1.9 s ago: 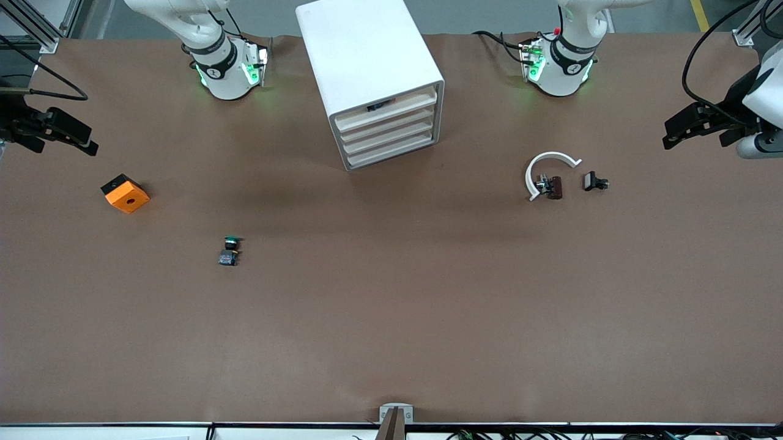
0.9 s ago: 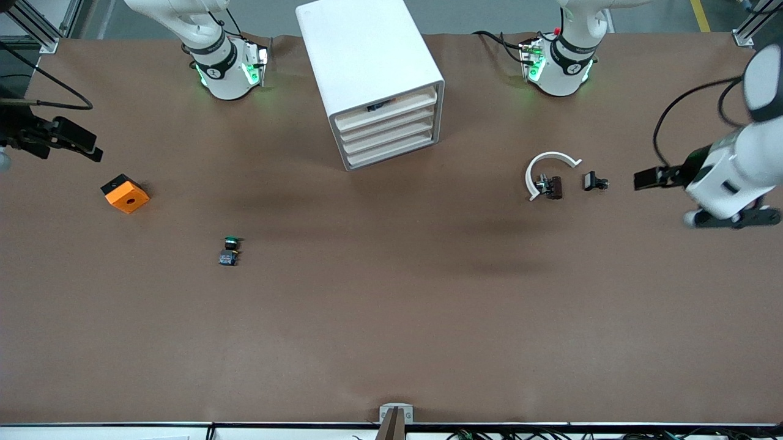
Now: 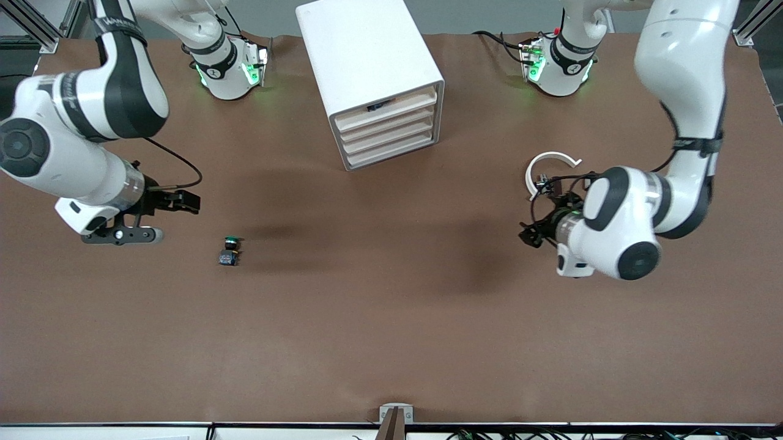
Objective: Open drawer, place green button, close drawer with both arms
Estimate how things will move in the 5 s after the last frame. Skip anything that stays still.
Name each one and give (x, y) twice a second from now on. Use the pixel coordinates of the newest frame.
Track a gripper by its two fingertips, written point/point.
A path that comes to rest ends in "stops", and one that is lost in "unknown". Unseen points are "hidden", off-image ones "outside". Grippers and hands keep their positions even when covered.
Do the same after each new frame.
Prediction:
green button: (230, 251) (230, 251) (230, 251) (230, 251) (230, 251) (230, 251) (229, 251) (234, 236) (253, 217) (310, 189) (364, 172)
white drawer: (379, 103) (379, 103) (379, 103) (379, 103) (379, 103) (379, 103) (379, 103) (390, 128) (398, 149) (400, 156) (400, 156)
robot's left gripper: (523, 224)/(550, 200) (478, 213)/(491, 183) (436, 189)/(440, 160) (412, 167)/(411, 151) (400, 154)/(398, 140) (393, 142)/(391, 131) (391, 136)/(391, 133) (398, 154)/(398, 150) (417, 187)/(416, 183) (426, 205)/(425, 192) (464, 248)/(466, 218)
robot's right gripper: (154, 211)/(195, 209) (184, 224)/(221, 224) (198, 242)/(233, 243) (202, 249)/(235, 251) (208, 256)/(240, 257) (211, 261)/(237, 262) (217, 262)/(230, 263) (214, 258)/(228, 260) (237, 225)/(252, 229) (295, 197)/(308, 205) (350, 174)/(360, 184)

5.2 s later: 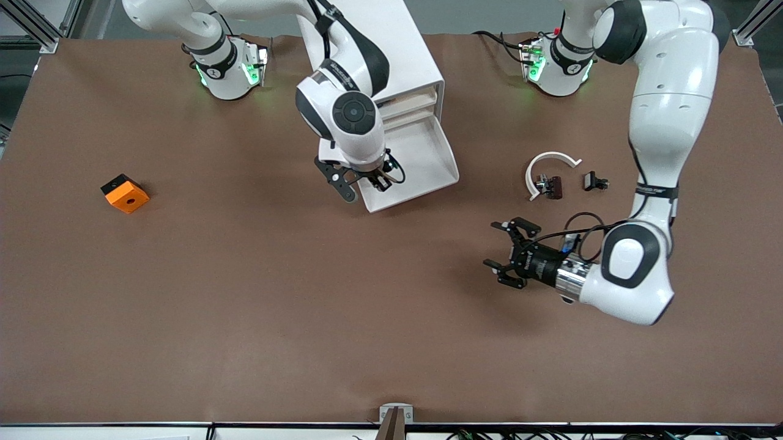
green button: (383, 167) (400, 164) (402, 165) (400, 166) (399, 166) (399, 166) (398, 164) (394, 156) hidden hidden hidden
white drawer: (400, 156) (400, 156) (400, 156) (400, 156) (400, 156) (400, 156) (398, 153) (392, 138) (383, 114) (379, 103) (379, 103)
robot's left gripper: (484, 259)/(491, 225) (538, 273)/(544, 234) (558, 260)/(576, 224) (548, 250)/(577, 221) (479, 241)/(509, 219) (437, 226)/(467, 211) (415, 201)/(446, 191) (403, 186)/(433, 179) (388, 162)/(419, 156) (378, 147)/(408, 141) (416, 211)/(447, 198)
robot's right gripper: (365, 172)/(375, 183) (385, 163)/(394, 174) (385, 165)/(394, 176) (381, 159)/(401, 183) (337, 161)/(361, 191) (211, 170)/(248, 189) (118, 169)/(161, 176) (93, 160)/(138, 165) (85, 156)/(132, 160) (79, 156)/(126, 161) (66, 158)/(114, 160)

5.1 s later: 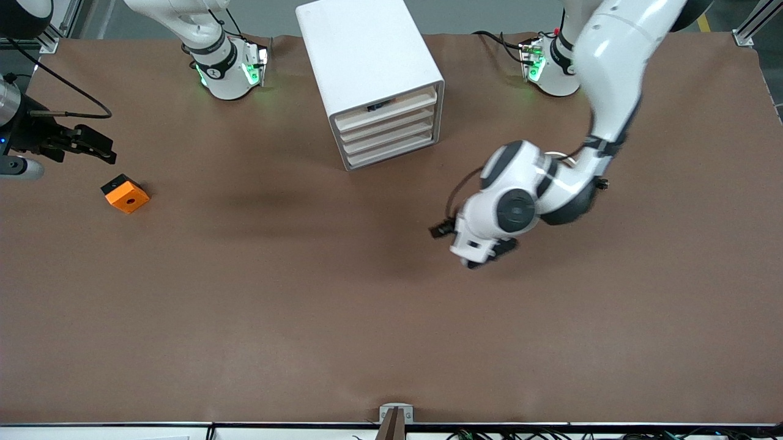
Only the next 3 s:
robot's left gripper: (437, 228)/(468, 213) (541, 257)/(573, 237) (615, 235)/(656, 218) (639, 191)/(689, 181) (661, 156)/(710, 148) (657, 145)/(707, 137) (655, 141)/(705, 135)

